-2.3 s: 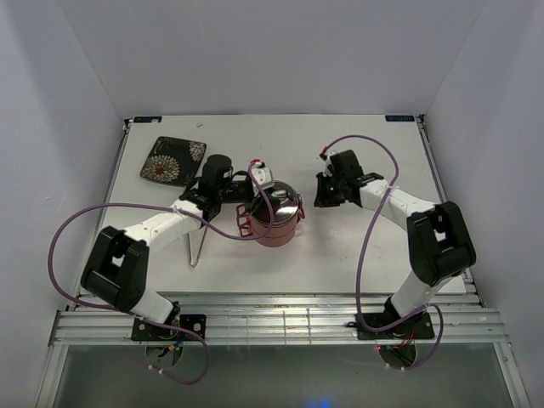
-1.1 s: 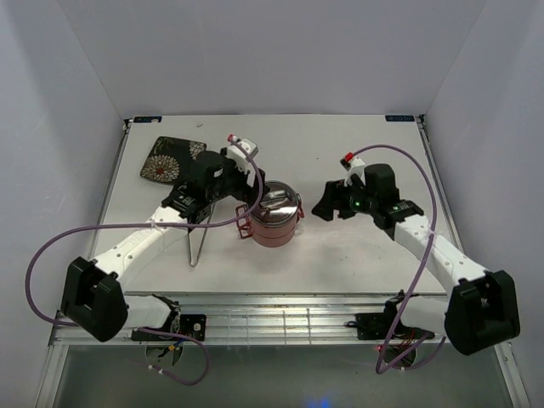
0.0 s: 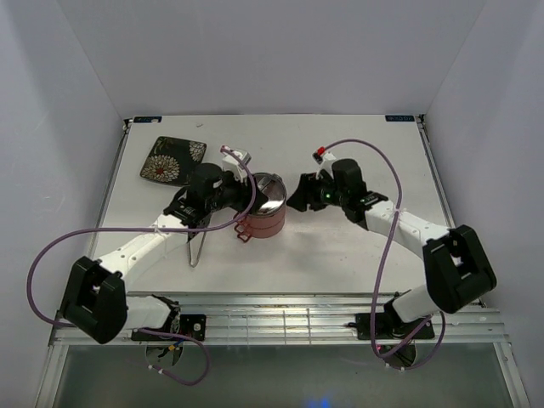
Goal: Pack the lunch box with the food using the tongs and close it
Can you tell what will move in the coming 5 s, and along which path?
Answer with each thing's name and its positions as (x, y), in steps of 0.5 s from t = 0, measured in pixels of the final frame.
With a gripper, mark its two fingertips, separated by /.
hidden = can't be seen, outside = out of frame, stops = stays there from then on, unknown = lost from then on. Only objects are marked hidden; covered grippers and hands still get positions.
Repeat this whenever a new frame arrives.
pink lunch box with steel lid: (261, 206) (261, 206) (261, 206) (261, 206) (265, 205) (269, 202) (273, 199) stops
robot's left gripper: (254, 192)/(268, 199) (248, 187)/(266, 193) (207, 183)/(222, 182) (224, 212)/(229, 211) (245, 214)/(249, 214) (247, 217)/(254, 218) (236, 194)/(249, 195) (243, 216)/(251, 217) (251, 162)/(260, 164) (278, 168)/(280, 169) (279, 171)/(280, 172)
robot's right gripper: (287, 202)/(300, 199) (300, 188)/(316, 186) (279, 219)/(296, 216) (256, 180)/(273, 179) (253, 188)/(270, 186) (261, 185)/(273, 180) (265, 188)/(280, 179) (298, 186)/(316, 180) (307, 215)/(313, 213) (305, 228)/(305, 228) (291, 226)/(291, 226)

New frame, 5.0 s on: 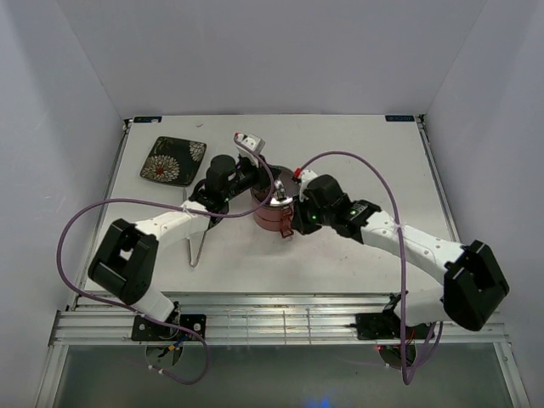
robot's left gripper: (279, 171)/(280, 171) (279, 177)/(279, 177) (279, 178)/(279, 178) (278, 179)/(279, 179) (278, 179)/(279, 179) (278, 179)/(279, 179) (278, 179)/(279, 179) (279, 179)/(279, 179) (278, 179)/(278, 179) (279, 179)/(279, 179) (270, 158)/(282, 163)
robot's right gripper: (292, 225)/(292, 225) (287, 229)/(287, 229) (287, 229)/(287, 229) (283, 224)/(283, 224) (288, 225)/(288, 225) (289, 229)/(289, 229) (288, 236)/(288, 236) (286, 235)/(286, 235) (284, 230)/(284, 230) (282, 225)/(282, 225) (295, 228)/(299, 228)

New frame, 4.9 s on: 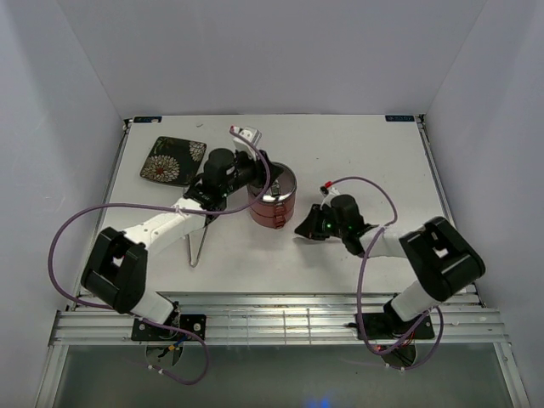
pink lunch box with steel lid: (273, 196) (273, 196) (274, 197) (271, 195) (267, 199) (265, 208) stops
robot's left gripper: (272, 164)/(282, 168) (253, 156)/(266, 159) (254, 167)/(264, 169) (241, 176)/(253, 176) (225, 170)/(239, 170) (230, 173)/(243, 174) (239, 165)/(250, 167) (276, 179)/(276, 179) (277, 184)/(277, 184) stops
robot's right gripper: (295, 230)/(296, 230) (288, 195)/(308, 195) (273, 175)/(289, 167) (266, 187)/(277, 177) (267, 188)/(271, 181) (269, 207)/(270, 190) (271, 173)/(283, 149) (310, 192)/(310, 192) (308, 207)/(308, 207) (294, 212)/(294, 212) (302, 211)/(302, 211)

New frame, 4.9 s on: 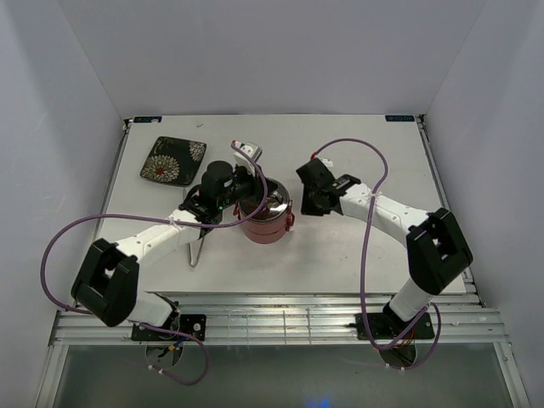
robot's left gripper: (277, 186)/(277, 186) (277, 186)/(277, 186) (265, 184)/(265, 184) (264, 184)/(264, 184) (265, 184)/(265, 184) (270, 187)/(270, 187) (259, 180)/(272, 184) (241, 155)/(255, 168) (253, 183)/(253, 204) (262, 193)/(261, 203) (279, 196)/(279, 204)
robot's right gripper: (306, 212)/(306, 212) (299, 213)/(299, 213) (307, 224)/(307, 224) (290, 224)/(290, 224) (311, 225)/(311, 225) (281, 218)/(281, 218) (298, 223)/(298, 223) (300, 236)/(300, 236) (300, 230)/(300, 230) (300, 231)/(300, 231) (322, 220)/(322, 220)

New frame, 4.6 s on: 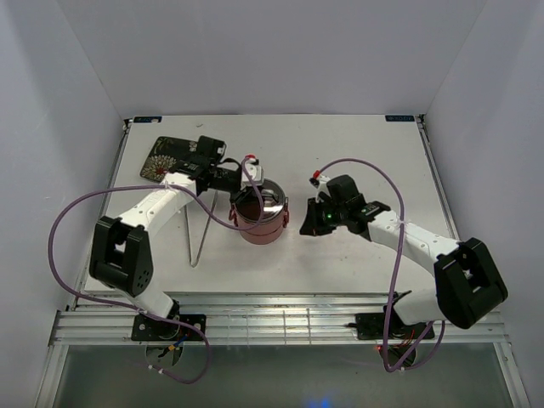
pink lunch box with steel lid: (260, 212) (273, 215) (275, 214) (277, 214) (276, 214) (279, 213) (281, 213) (281, 213) (281, 213) (279, 213) (276, 212)
robot's left gripper: (266, 193)/(266, 200) (280, 196)/(281, 203) (282, 195)/(283, 202) (284, 195)/(285, 202) (284, 194)/(285, 202) (286, 193)/(287, 201) (282, 185)/(292, 209) (243, 164)/(267, 174) (218, 204)/(240, 203) (220, 203)/(243, 201) (214, 199)/(226, 196)
robot's right gripper: (300, 231)/(300, 231) (331, 215)/(331, 215) (305, 221)/(305, 221) (321, 213)/(321, 213) (300, 215)/(300, 215) (314, 208)/(314, 208) (319, 191)/(334, 189) (289, 185)/(295, 162) (277, 207)/(276, 184) (272, 203)/(273, 195) (267, 201)/(269, 194)

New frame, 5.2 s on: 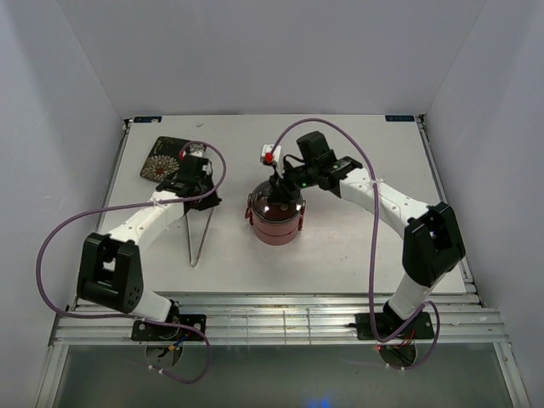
robot's left gripper: (216, 202)/(217, 202) (235, 212)/(235, 212) (246, 219)/(246, 219) (238, 208)/(238, 208) (236, 210)/(236, 210) (251, 217)/(251, 217) (235, 201)/(235, 201) (258, 211)/(258, 211) (240, 198)/(240, 198) (261, 227)/(261, 227) (248, 206)/(248, 206)

